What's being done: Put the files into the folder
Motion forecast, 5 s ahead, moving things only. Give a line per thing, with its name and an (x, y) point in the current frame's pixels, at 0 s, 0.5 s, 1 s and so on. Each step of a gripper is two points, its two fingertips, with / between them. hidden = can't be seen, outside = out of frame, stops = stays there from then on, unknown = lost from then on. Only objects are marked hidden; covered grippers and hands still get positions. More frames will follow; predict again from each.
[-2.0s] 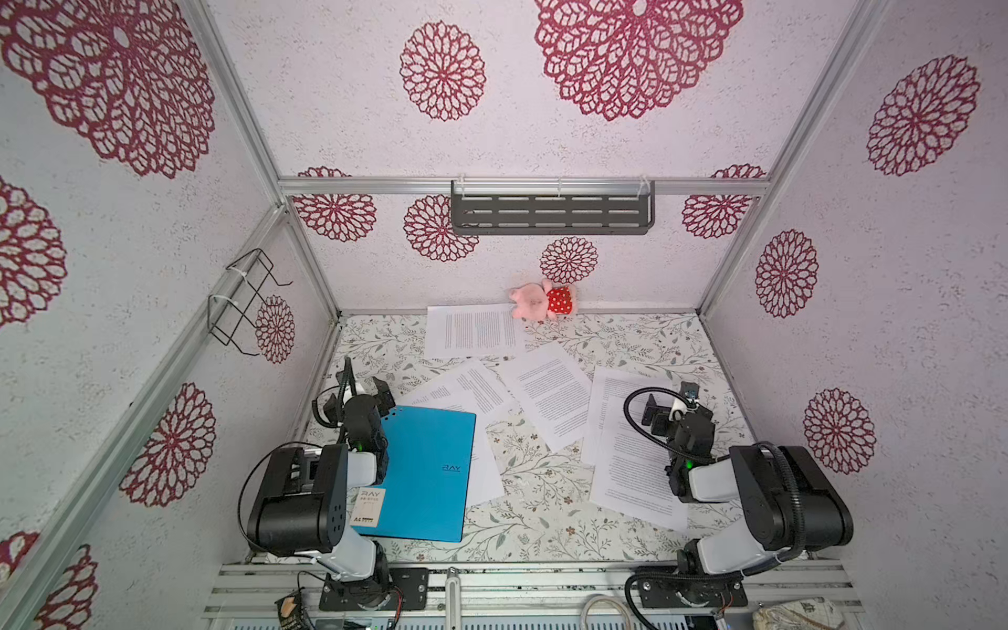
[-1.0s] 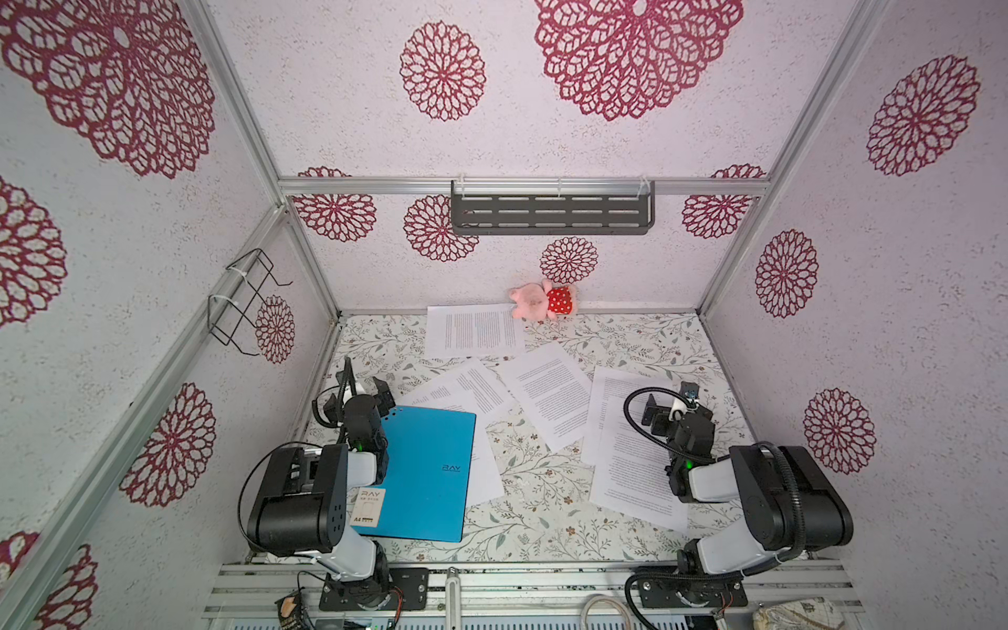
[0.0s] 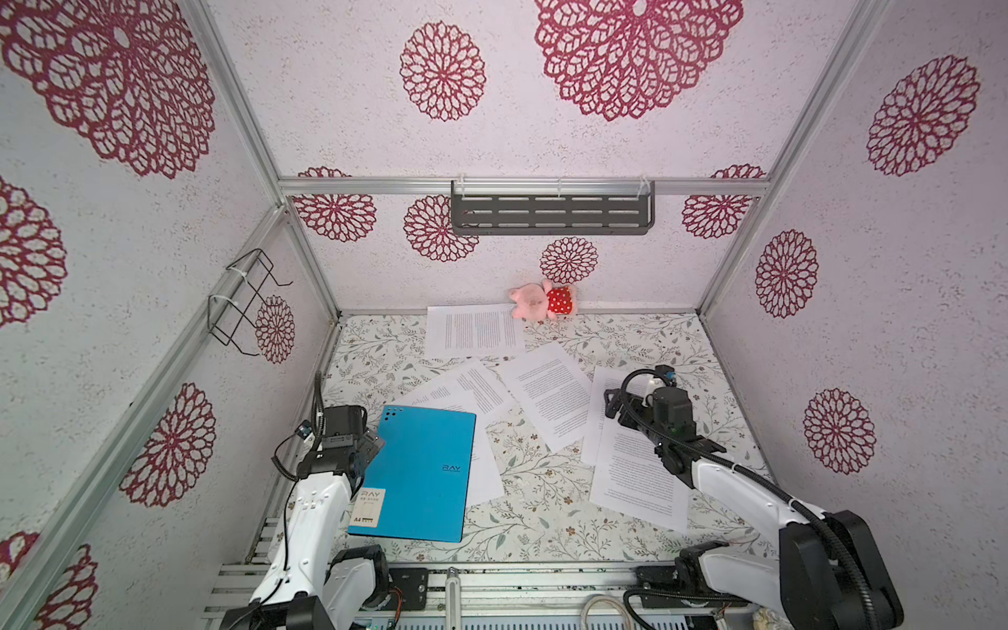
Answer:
blue folder with black interior: (417, 471) (417, 471) (444, 456) (487, 442) (496, 438) (512, 431) (510, 430) (510, 430) (510, 430) (511, 426) (515, 415)
printed paper sheet: (457, 458) (457, 458) (480, 442) (522, 418) (530, 414) (545, 411) stops
printed paper sheet: (457, 402) (457, 402) (473, 396) (499, 389) (504, 388) (512, 384) stops
printed paper sheet: (553, 394) (553, 394) (556, 391) (562, 380) (564, 377) (569, 370) stops
robot's left gripper: (336, 479)/(365, 442) (353, 502)/(374, 461) (387, 476)/(409, 441) (439, 452)/(468, 428) (446, 450)/(475, 428) (452, 424)/(487, 413) (502, 453)/(524, 483) (497, 474)/(504, 506) (498, 471)/(500, 490) (506, 470)/(506, 471) (513, 448)/(514, 450)
robot's right gripper: (607, 392)/(641, 404) (555, 427)/(588, 429) (546, 426)/(578, 426) (541, 423)/(572, 424) (536, 434)/(563, 435) (555, 424)/(581, 430) (569, 426)/(593, 432) (575, 430)/(600, 436) (578, 434)/(603, 439) (578, 434)/(603, 439) (585, 414)/(614, 417)

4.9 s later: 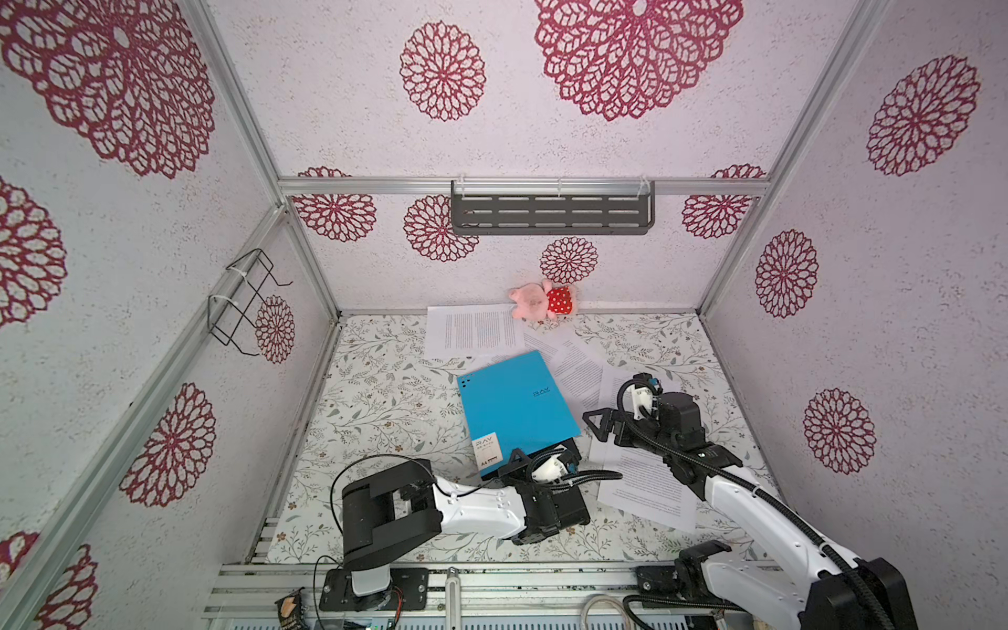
blue folder with black interior: (517, 416) (507, 406) (490, 414) (476, 415) (459, 420) (457, 425) stops
robot's left gripper: (514, 450)/(515, 452) (496, 444)/(498, 445) (454, 447)/(455, 447) (426, 457)/(441, 452) (364, 460)/(395, 433) (335, 437)/(381, 409) (389, 395)/(428, 377) (402, 439)/(421, 408) (412, 461)/(425, 428) stops
robot's right gripper: (584, 416)/(612, 420) (584, 410)/(614, 415) (558, 415)/(588, 416) (545, 415)/(575, 414) (538, 407)/(567, 407) (527, 412)/(556, 410) (480, 419)/(506, 411) (473, 416)/(492, 413) (464, 435)/(475, 434) stops

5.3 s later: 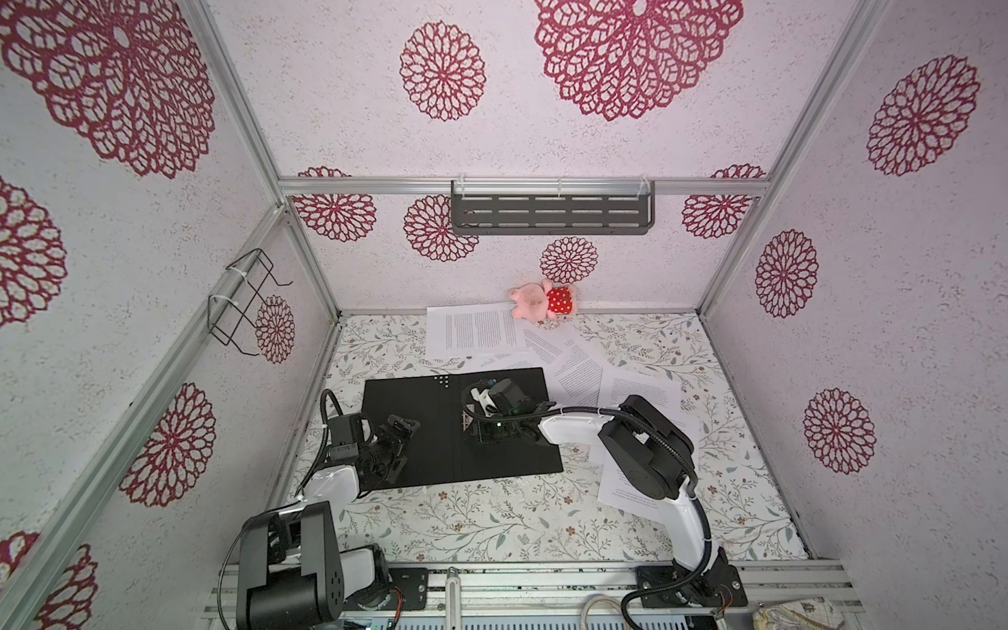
blue folder with black interior: (457, 428) (454, 424) (453, 425) (452, 425) (452, 425) (452, 426) (452, 427) (445, 427) (432, 427) stops
robot's left gripper: (405, 458)/(418, 425) (402, 460)/(417, 426) (396, 462)/(412, 428) (391, 463)/(409, 429) (388, 464)/(406, 429) (387, 464)/(406, 430) (393, 459)/(414, 426) (423, 447)/(448, 420) (402, 473)/(429, 443) (401, 479)/(428, 448) (468, 433)/(500, 417)
robot's right gripper: (464, 434)/(468, 434) (464, 431)/(466, 431) (466, 432)/(467, 432) (467, 432)/(469, 432) (461, 419)/(468, 418) (476, 430)/(482, 429) (514, 425)/(536, 424) (530, 427)/(553, 427) (509, 444)/(530, 443) (512, 443)/(534, 443) (554, 427)/(574, 431)

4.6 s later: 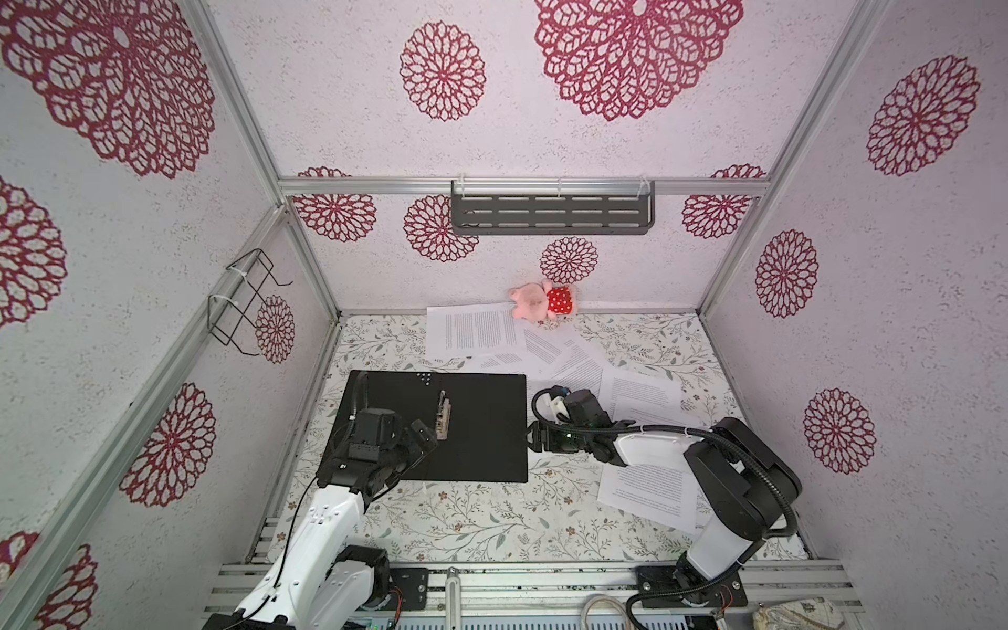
printed paper sheet: (539, 414) (539, 414) (539, 414) (531, 414) (531, 414) (531, 414) (535, 412) (546, 402) (553, 389) (531, 384) (500, 377)
robot's left gripper: (407, 462)/(436, 435) (481, 432)/(512, 417) (501, 434)/(530, 418) (501, 434)/(528, 418) (501, 434)/(528, 418) (501, 434)/(528, 418) (502, 430)/(531, 416) (468, 397)/(501, 387) (408, 409)/(449, 401) (400, 422)/(441, 415) (398, 422)/(440, 414)
robot's right gripper: (520, 438)/(542, 440) (558, 432)/(578, 436) (552, 434)/(571, 438) (539, 426)/(556, 431) (532, 414)/(549, 421) (538, 409)/(549, 413) (551, 417)/(552, 417) (572, 405)/(573, 406) (576, 390)/(578, 390) (526, 373)/(527, 373) (514, 372)/(515, 373)

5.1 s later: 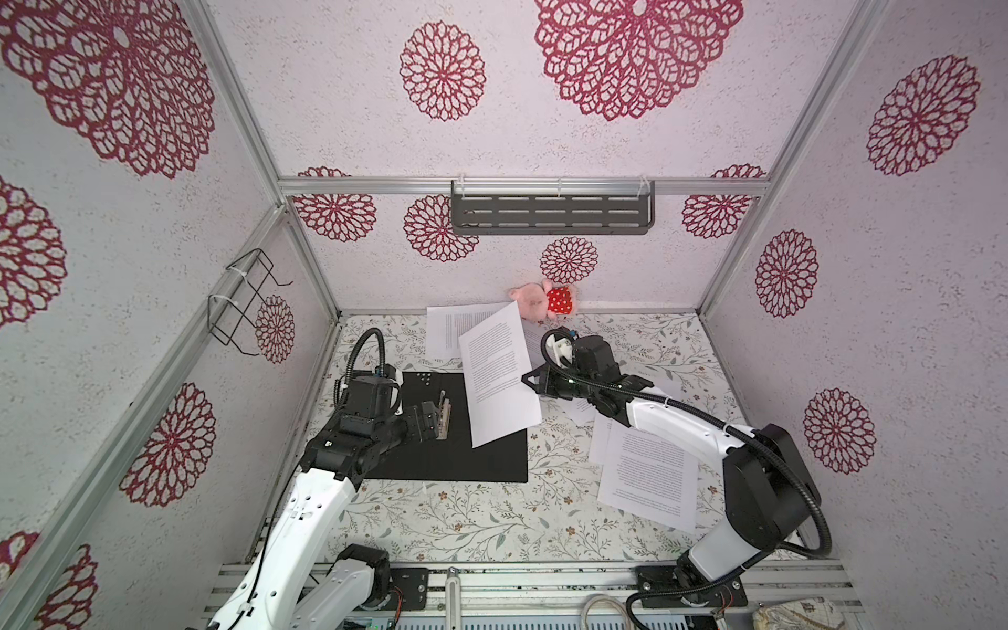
printed paper sheet: (499, 375) (489, 400) (483, 416) (482, 419) stops
robot's right gripper: (523, 378)/(524, 378) (520, 420)/(521, 421) (517, 422)/(518, 422) (514, 423)/(515, 424) (516, 430)/(517, 431) (513, 432)/(514, 433) (511, 432)/(513, 433) (510, 433)/(511, 434) (509, 433)/(511, 434) (503, 429)/(516, 438) (498, 429)/(517, 439)

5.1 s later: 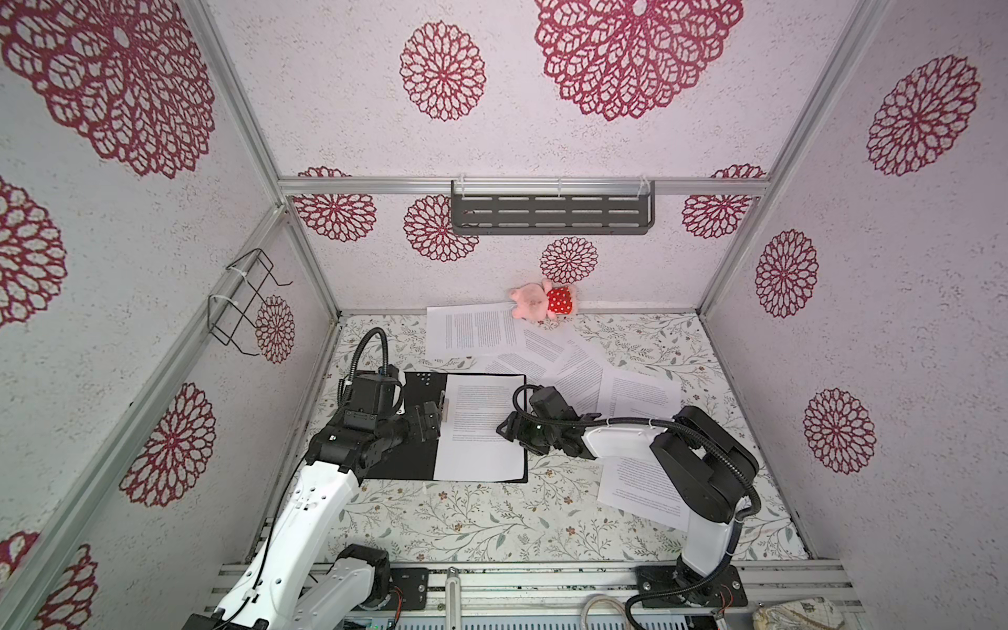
robot's left gripper: (400, 424)/(441, 416) (400, 424)/(441, 416) (407, 427)/(447, 419) (426, 431)/(458, 423) (440, 417)/(461, 412) (442, 410)/(458, 407) (441, 409)/(453, 406) (441, 409)/(452, 407) (442, 409)/(449, 408) (438, 416)/(445, 415) (438, 415)/(454, 412)
robot's right gripper: (497, 430)/(517, 440) (497, 426)/(522, 437) (510, 421)/(541, 428) (541, 405)/(568, 410) (552, 410)/(577, 415) (561, 412)/(585, 420) (562, 415)/(586, 422) (560, 417)/(583, 426) (558, 417)/(580, 427) stops

